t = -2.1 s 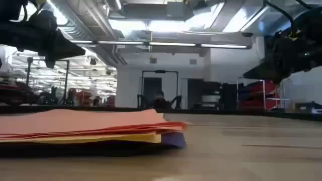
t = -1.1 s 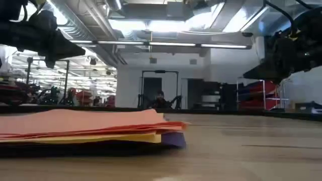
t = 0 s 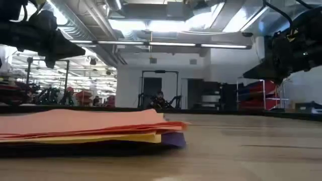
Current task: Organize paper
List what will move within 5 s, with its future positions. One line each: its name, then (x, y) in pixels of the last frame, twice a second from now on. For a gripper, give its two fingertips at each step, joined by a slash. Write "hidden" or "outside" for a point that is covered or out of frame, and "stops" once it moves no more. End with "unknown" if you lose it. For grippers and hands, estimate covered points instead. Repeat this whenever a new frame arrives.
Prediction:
salmon paper sheet: (86, 122) (86, 122) (86, 122) (86, 122) (86, 122) (86, 122) (86, 122) (89, 121) (100, 118) (145, 108) (188, 108)
right gripper: (242, 75)/(244, 77) (241, 64)/(242, 66) (231, 39)/(233, 41) (196, 44)/(198, 49) (152, 65)/(156, 73) (150, 102)/(155, 103) (148, 111)/(154, 114) (147, 109)/(152, 111) (151, 103)/(154, 104) (172, 83)/(174, 83) (193, 86)/(195, 86)

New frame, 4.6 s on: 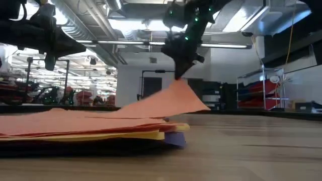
salmon paper sheet: (153, 106) (196, 108) (239, 111) (246, 113) (242, 117) (242, 117) (242, 117) (242, 117) (242, 117) (248, 118) (254, 118)
left gripper: (86, 50)/(86, 48) (86, 54)/(85, 52) (86, 58)/(85, 56) (86, 58)/(85, 56) (86, 58)/(86, 56) (89, 57)/(89, 55) (98, 56)/(97, 53) (106, 54)/(105, 51) (113, 53)/(113, 49) stops
right gripper: (176, 79)/(178, 79) (197, 87)/(199, 87) (218, 96)/(220, 96) (224, 106)/(233, 103) (225, 110)/(233, 110) (227, 109)/(232, 109) (228, 110)/(232, 110) (228, 112)/(231, 112) (229, 115)/(232, 115) (234, 117)/(237, 117) (228, 109)/(231, 110)

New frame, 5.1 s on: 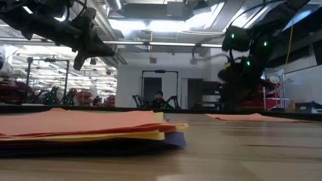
salmon paper sheet: (85, 122) (85, 122) (85, 122) (89, 120) (96, 117) (97, 116) (98, 115) (99, 116) (112, 112) (141, 109) (204, 109)
salmon paper sheet: (86, 125) (86, 125) (86, 125) (89, 123) (93, 119) (92, 118) stops
stack of colored paper: (88, 135) (88, 135) (88, 135) (90, 131) (93, 125) (92, 123) stops
left gripper: (114, 55)/(114, 52) (111, 59)/(112, 56) (111, 52)/(112, 49) (113, 40)/(113, 37) (111, 42)/(111, 39) (110, 46)/(110, 44) (109, 50)/(110, 47) (108, 52)/(109, 49) stops
right gripper: (226, 108)/(229, 108) (186, 87)/(188, 88) (150, 88)/(153, 90) (135, 112)/(137, 113) (140, 114)/(144, 114) (146, 110)/(152, 109) (150, 109)/(157, 108) (150, 113)/(157, 113) (155, 104)/(159, 104) (166, 94)/(169, 94) (198, 93)/(200, 93)

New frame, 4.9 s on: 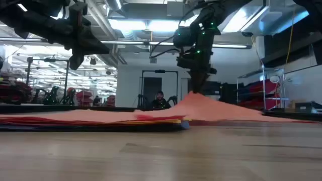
salmon paper sheet: (200, 109) (219, 110) (237, 110) (256, 111) (256, 114) (257, 117) stops
left gripper: (108, 53)/(109, 50) (108, 53)/(109, 50) (108, 54)/(109, 51) (108, 55)/(109, 52) (108, 55)/(109, 52) (108, 55)/(109, 52) (107, 57)/(108, 54) (106, 59)/(107, 57) (105, 62)/(107, 59) (105, 63)/(106, 60) (104, 65)/(105, 62)
right gripper: (194, 93)/(197, 93) (213, 94)/(215, 94) (231, 95)/(234, 95) (250, 97)/(253, 97) (246, 97)/(253, 96) (242, 98)/(253, 96) (228, 102)/(237, 101) (215, 107)/(221, 106) (206, 111)/(209, 112) stops

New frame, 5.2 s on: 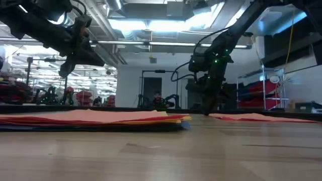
left gripper: (103, 66)/(105, 63) (103, 66)/(105, 63) (103, 66)/(105, 63) (103, 66)/(105, 63) (103, 66)/(105, 63) (103, 66)/(105, 63) (101, 69)/(103, 66) (99, 71)/(102, 68) (99, 72)/(101, 69) stops
right gripper: (205, 115)/(207, 115) (206, 113)/(209, 113) (207, 112)/(210, 112) (209, 111)/(212, 111) (194, 106)/(197, 107) (170, 98)/(174, 99) (153, 103)/(161, 104) (148, 107)/(159, 109) (148, 109)/(158, 112) (152, 101)/(156, 103) (151, 102)/(157, 104)

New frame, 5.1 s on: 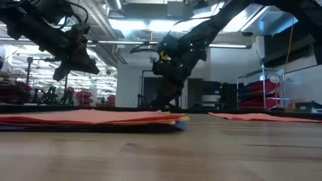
salmon paper sheet: (91, 117) (91, 117) (91, 117) (118, 114) (164, 109) (214, 107) (243, 107) (252, 108) (256, 108) (258, 108) (262, 117)
right gripper: (150, 105)/(157, 106) (150, 108)/(159, 110) (152, 115)/(162, 114) (165, 107)/(168, 106) (184, 93)/(187, 93) (212, 85)/(215, 85) (238, 88)/(241, 88) (247, 91)/(250, 91) (251, 92)/(253, 92) (254, 92)/(256, 92) (252, 92)/(261, 91)

